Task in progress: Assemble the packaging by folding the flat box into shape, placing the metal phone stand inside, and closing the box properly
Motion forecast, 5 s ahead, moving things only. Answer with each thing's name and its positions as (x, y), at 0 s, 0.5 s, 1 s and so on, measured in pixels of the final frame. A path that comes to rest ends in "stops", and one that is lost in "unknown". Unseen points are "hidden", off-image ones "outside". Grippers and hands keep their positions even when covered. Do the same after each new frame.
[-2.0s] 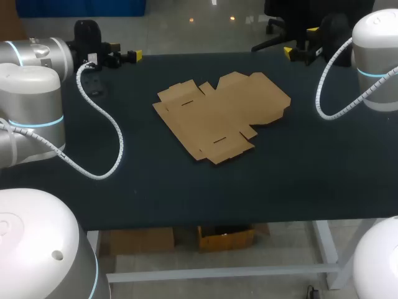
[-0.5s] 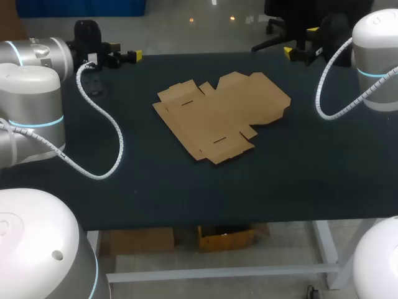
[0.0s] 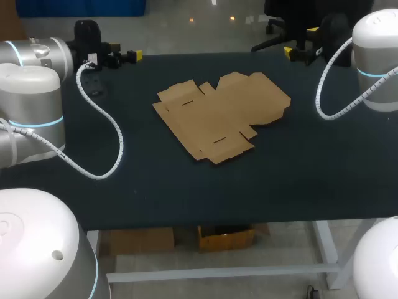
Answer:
robot's left gripper: (126, 50) (127, 51) (130, 54) (131, 60) (130, 66) (131, 66) (133, 65) (140, 67) (143, 69) (148, 72) (155, 77)
robot's right gripper: (301, 41) (301, 45) (303, 52) (308, 61) (313, 70) (315, 71) (315, 76) (316, 85) (317, 96) (321, 106) (322, 116)

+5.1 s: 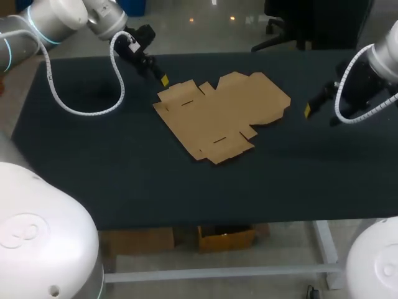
robot's left gripper: (156, 78) (161, 81) (161, 80) (160, 82) (162, 84) (163, 89) (165, 91) (165, 90) (159, 101) (158, 102) (159, 97)
robot's right gripper: (323, 117) (325, 123) (326, 126) stops

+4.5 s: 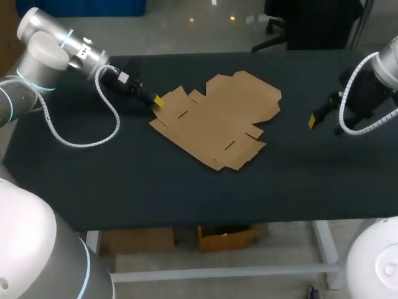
flat brown cardboard box: (217, 119) (217, 119) (217, 120) (217, 120) (217, 120) (216, 119) (215, 120) (216, 123) (215, 124) stops
robot's left gripper: (158, 102) (159, 97) (159, 94) (163, 95) (163, 98) (164, 102) (161, 100) (161, 110) (157, 119) (156, 119) (151, 108)

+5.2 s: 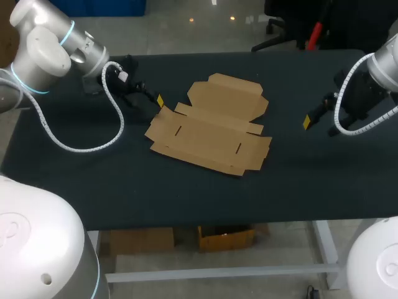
flat brown cardboard box: (213, 126) (213, 126) (213, 126) (214, 129) (213, 134) (213, 136) (214, 137) (213, 139) (213, 142) (213, 146) (214, 148)
robot's left gripper: (150, 104) (155, 108) (157, 116) (160, 118) (159, 123) (157, 133) (157, 137) (158, 140) (155, 146) (156, 148) (156, 151)

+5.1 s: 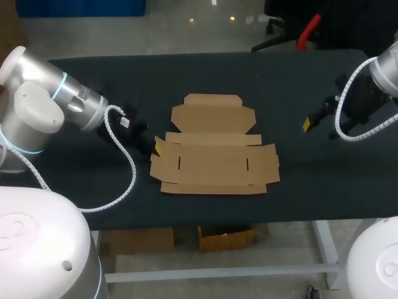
robot's left gripper: (156, 151) (156, 151) (156, 152) (150, 146) (139, 124) (133, 117) (129, 112) (129, 112) (128, 112) (133, 113) (137, 120)
robot's right gripper: (322, 131) (323, 132) (323, 132) (323, 131) (322, 129) (318, 124) (317, 117) (311, 114) (311, 113) (307, 114) (298, 118)

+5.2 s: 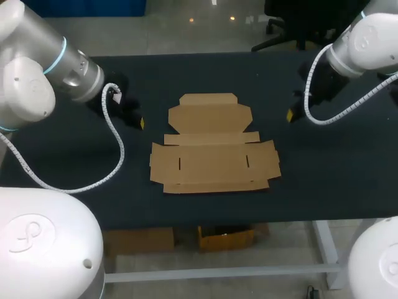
robot's left gripper: (139, 123) (142, 125) (146, 127) (145, 125) (149, 129) (152, 134) (153, 134) (155, 134) (156, 134) (157, 134) (159, 135)
robot's right gripper: (294, 117) (288, 122) (285, 127) (287, 131) (281, 136) (275, 135) (273, 132) (270, 134) (267, 135) stops

